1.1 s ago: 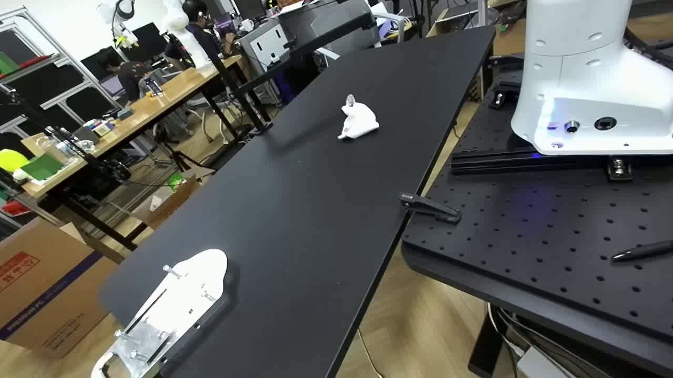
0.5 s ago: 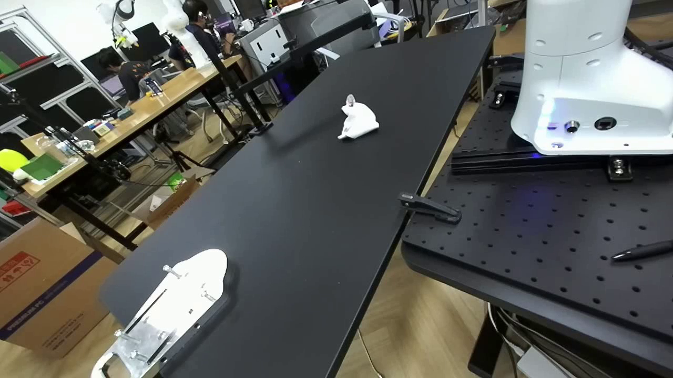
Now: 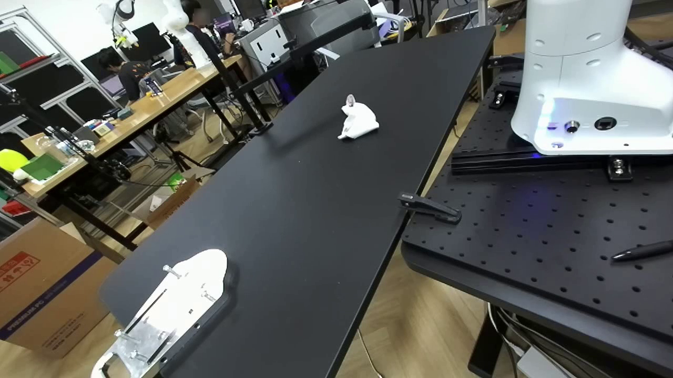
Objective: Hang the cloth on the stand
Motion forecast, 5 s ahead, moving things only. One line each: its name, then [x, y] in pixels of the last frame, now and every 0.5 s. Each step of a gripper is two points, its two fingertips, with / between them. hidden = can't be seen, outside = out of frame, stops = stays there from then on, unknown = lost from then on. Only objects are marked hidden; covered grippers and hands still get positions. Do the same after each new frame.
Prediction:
white cloth: [359, 120] [359, 120] [359, 120] [359, 120] [359, 120] [359, 120] [359, 120] [358, 121] [355, 123] [343, 109] [336, 62]
black robot gripper: outside [316, 31]/[340, 8] [317, 82]/[338, 60] [320, 92]/[342, 70] [329, 104]/[352, 83] [344, 117]/[369, 97] [351, 121]/[374, 104] [351, 118]/[367, 107] [350, 111]/[356, 108] [334, 86]/[339, 84] [323, 43]/[328, 41]

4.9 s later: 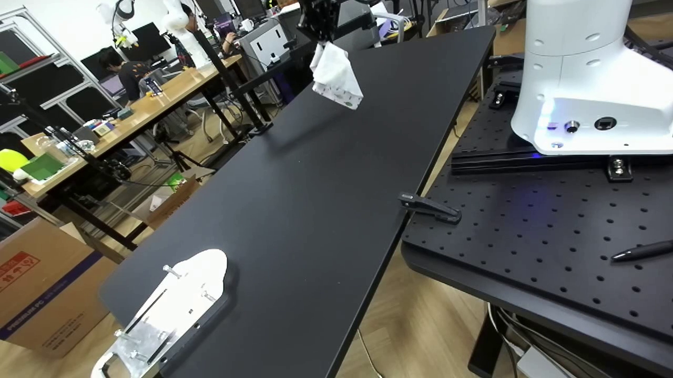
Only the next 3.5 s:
white cloth: [335, 76] [339, 26] [350, 21] [362, 18] [369, 18] [367, 25] [367, 30] [366, 30]
black robot gripper: [323, 43]/[328, 41] outside outside outside outside outside [352, 2]/[359, 0] [337, 4]/[367, 0]

